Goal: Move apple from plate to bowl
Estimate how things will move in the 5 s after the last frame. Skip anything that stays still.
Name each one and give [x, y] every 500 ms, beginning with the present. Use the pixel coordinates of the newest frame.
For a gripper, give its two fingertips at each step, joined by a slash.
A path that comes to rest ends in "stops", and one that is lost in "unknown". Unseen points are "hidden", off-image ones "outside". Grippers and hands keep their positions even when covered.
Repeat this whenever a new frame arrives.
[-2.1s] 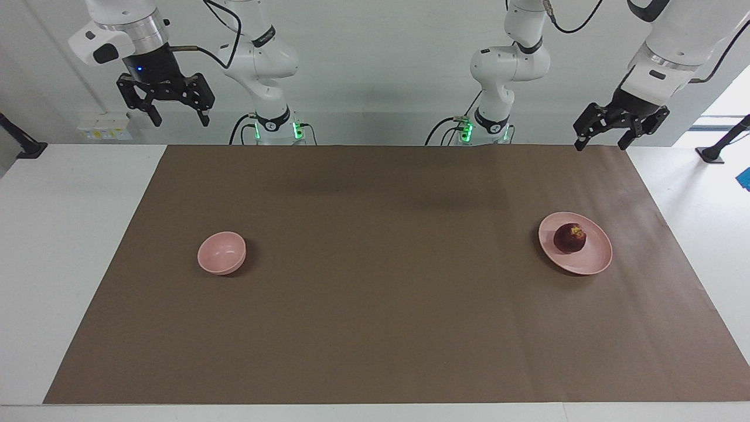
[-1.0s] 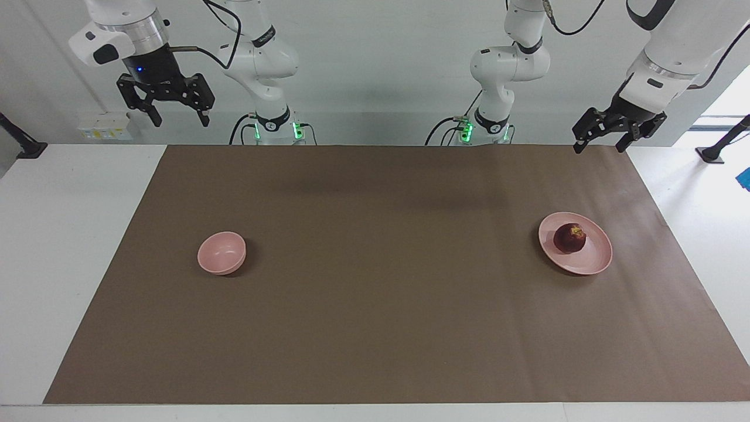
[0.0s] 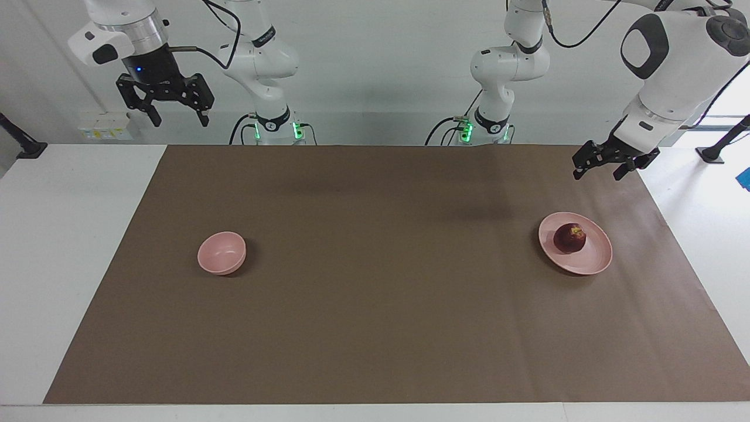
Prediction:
red apple: [570, 238] [570, 238] [570, 238] [570, 238] [570, 238] [576, 234] [589, 228] [590, 226] [565, 217] [525, 201] [483, 187]
robot's left gripper: [576, 182]/[613, 182] [573, 198]/[609, 200] [563, 223]/[596, 224] [553, 237]/[584, 237] [555, 240]/[579, 241] [562, 234]/[586, 236] [576, 227]/[602, 229] [576, 229]/[599, 225] [550, 217]/[571, 213] [511, 202]/[528, 198] [476, 195]/[486, 183]
robot's right gripper: [160, 123]/[204, 123] [160, 123]/[204, 123] [160, 123]/[204, 123] [160, 123]/[204, 123] [160, 122]/[204, 123] [160, 123]/[204, 123] [176, 122]/[222, 119] [215, 143]/[250, 126] [242, 165]/[267, 142] [263, 166]/[280, 141] [272, 158]/[281, 134]

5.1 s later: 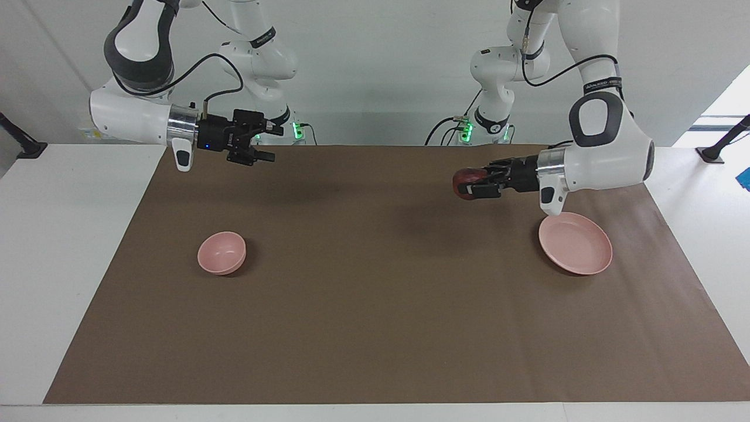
red apple: [471, 183] [412, 162] [364, 150] [330, 142] [314, 134] [305, 128] [304, 127] [304, 128] stops
robot's left gripper: [459, 189]/[469, 176] [400, 164]/[410, 149] [348, 154]/[355, 137] [315, 149]/[319, 130] [304, 142]/[309, 121] [296, 134]/[301, 114] [293, 133]/[299, 114] [294, 135]/[299, 115] [294, 136]/[299, 116] [294, 136]/[299, 116] [301, 145]/[304, 119]
robot's right gripper: [276, 157]/[284, 133] [297, 151]/[300, 124] [304, 149]/[306, 122] [311, 146]/[314, 120] [312, 146]/[316, 120] [312, 146]/[316, 120] [312, 146]/[316, 120] [308, 143]/[313, 118] stops

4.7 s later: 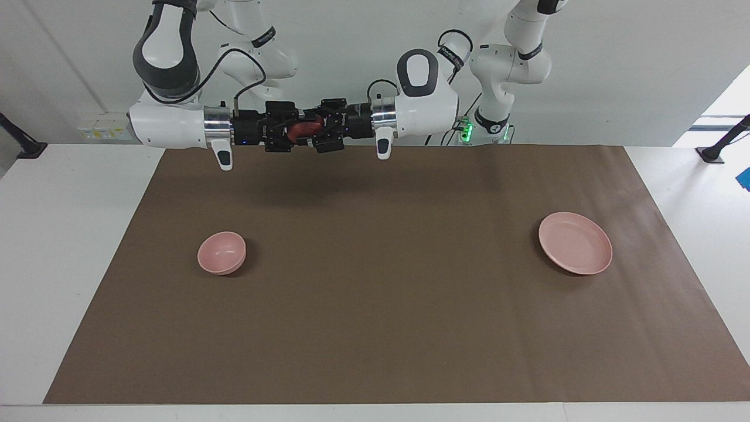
red apple: [305, 128] [298, 136] [260, 156] [235, 189] [218, 219] [214, 242] [218, 250] stops
robot's left gripper: [297, 140]/[301, 115] [309, 154]/[311, 127] [330, 171]/[336, 149] [366, 188]/[380, 170] [399, 203]/[419, 189] [446, 211]/[471, 202] [504, 208]/[535, 205] [556, 196]/[592, 197] [578, 152]/[619, 155] [575, 147]/[616, 150] [573, 141]/[613, 143]
robot's right gripper: [311, 139]/[315, 118] [302, 146]/[308, 126] [261, 166]/[274, 149] [219, 203]/[243, 189] [206, 228]/[235, 213] [196, 258]/[224, 243] [205, 260]/[230, 244] stops

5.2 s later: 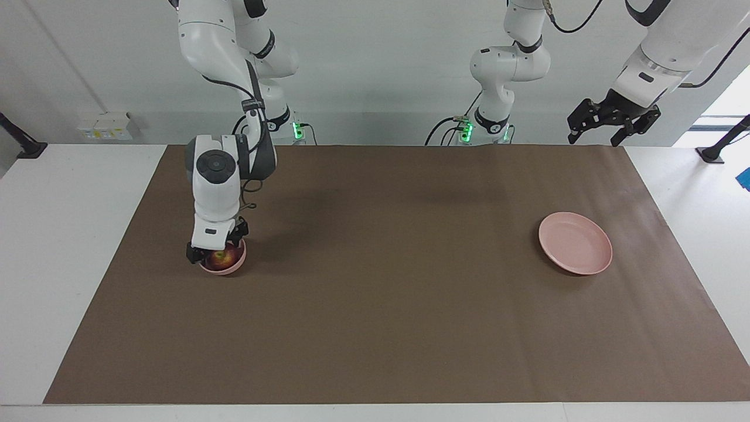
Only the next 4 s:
robot's right gripper: [203, 262]/[233, 245] [194, 239]/[231, 226] [203, 199]/[244, 196] [159, 137]/[202, 140] [155, 113]/[198, 116] [149, 113]/[189, 116] [148, 119]/[191, 119] [154, 123]/[199, 122] [152, 123]/[197, 122]

